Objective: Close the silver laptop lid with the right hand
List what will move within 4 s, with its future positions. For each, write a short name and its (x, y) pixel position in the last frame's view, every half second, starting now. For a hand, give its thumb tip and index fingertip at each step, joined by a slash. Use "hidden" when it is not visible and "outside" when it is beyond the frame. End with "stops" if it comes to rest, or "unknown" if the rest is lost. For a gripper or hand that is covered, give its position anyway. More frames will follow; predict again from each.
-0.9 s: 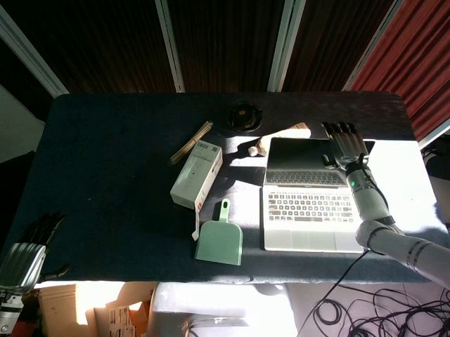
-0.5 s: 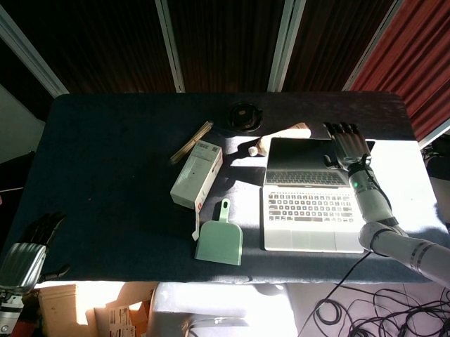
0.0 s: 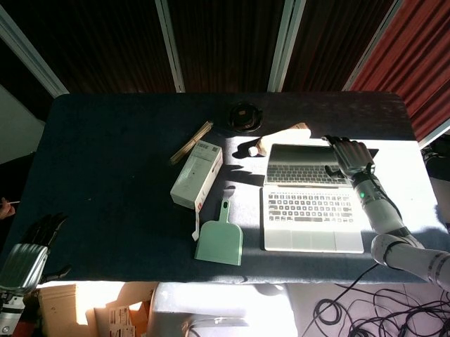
silver laptop: (317, 198) (319, 207) (319, 226) (313, 234) (311, 237) (308, 237) stops
right robot hand: (326, 166)/(323, 138) (336, 187)/(328, 156) (334, 216)/(320, 180) (323, 237)/(304, 204) (319, 264)/(296, 236) (317, 276)/(296, 251) (322, 285)/(299, 256) (332, 277)/(314, 245) (368, 255)/(364, 213)

